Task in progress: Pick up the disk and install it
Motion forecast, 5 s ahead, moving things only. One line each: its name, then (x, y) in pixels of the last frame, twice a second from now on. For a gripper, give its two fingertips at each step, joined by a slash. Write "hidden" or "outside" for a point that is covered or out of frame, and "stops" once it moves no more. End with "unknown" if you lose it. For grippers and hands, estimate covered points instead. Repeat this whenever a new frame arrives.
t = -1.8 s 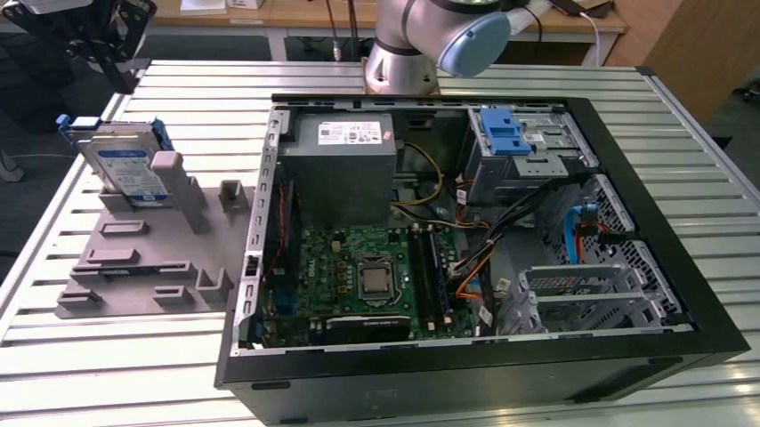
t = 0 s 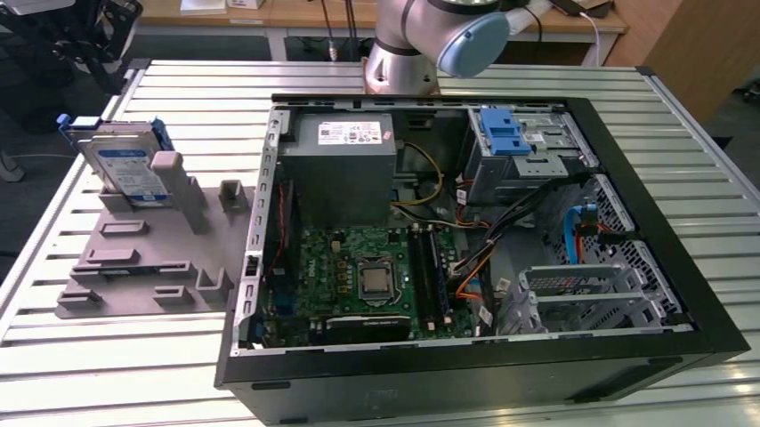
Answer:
black robot gripper: (109, 94)/(118, 91) (107, 94)/(115, 91) (105, 94)/(113, 91) (101, 94)/(109, 91) (96, 93)/(104, 90) (88, 93)/(97, 90) (80, 93)/(88, 90) (68, 95)/(76, 92) (60, 96)/(68, 94) stops

